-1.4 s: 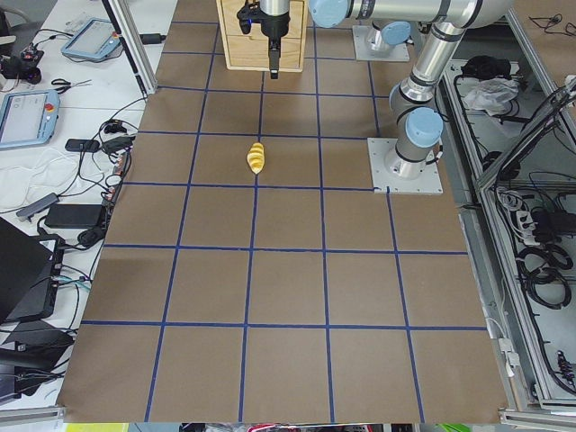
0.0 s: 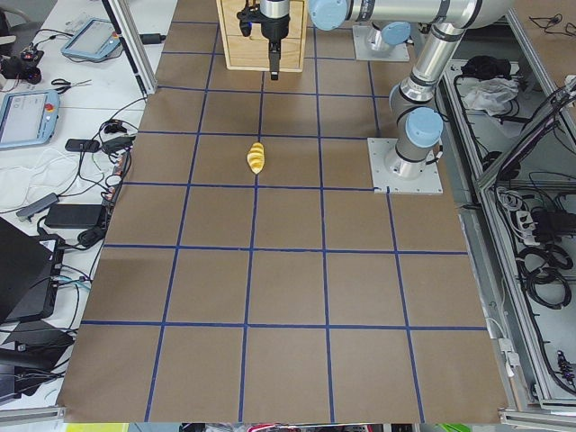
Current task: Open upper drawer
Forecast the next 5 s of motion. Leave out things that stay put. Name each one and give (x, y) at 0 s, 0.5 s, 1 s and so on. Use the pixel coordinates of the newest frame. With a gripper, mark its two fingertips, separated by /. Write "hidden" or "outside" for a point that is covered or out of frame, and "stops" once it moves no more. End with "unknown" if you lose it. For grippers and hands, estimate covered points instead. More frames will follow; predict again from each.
black gripper: (275, 80)/(275, 77) (271, 78)/(271, 75) (267, 76)/(267, 73) (264, 70)/(264, 68) (260, 53)/(260, 51) (257, 40)/(257, 38) stops

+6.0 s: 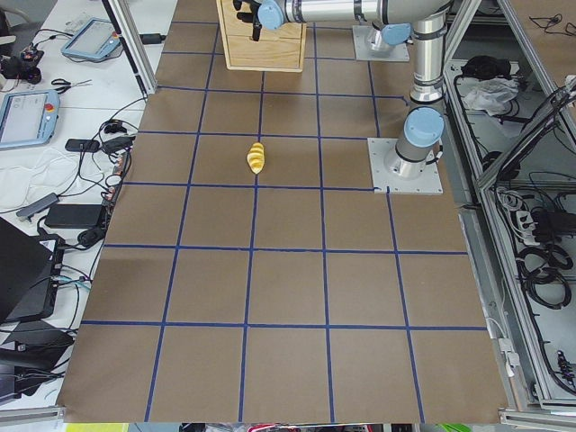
black gripper: (256, 41)/(256, 38) (255, 42)/(255, 39) (254, 43)/(254, 40) (251, 45)/(252, 42) (249, 48)/(249, 45) stops

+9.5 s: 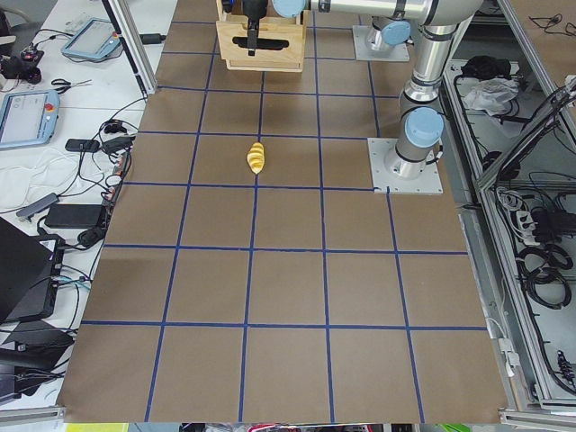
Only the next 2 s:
black gripper: (251, 56)/(252, 53) (255, 62)/(256, 60) (259, 69)/(259, 66) stops

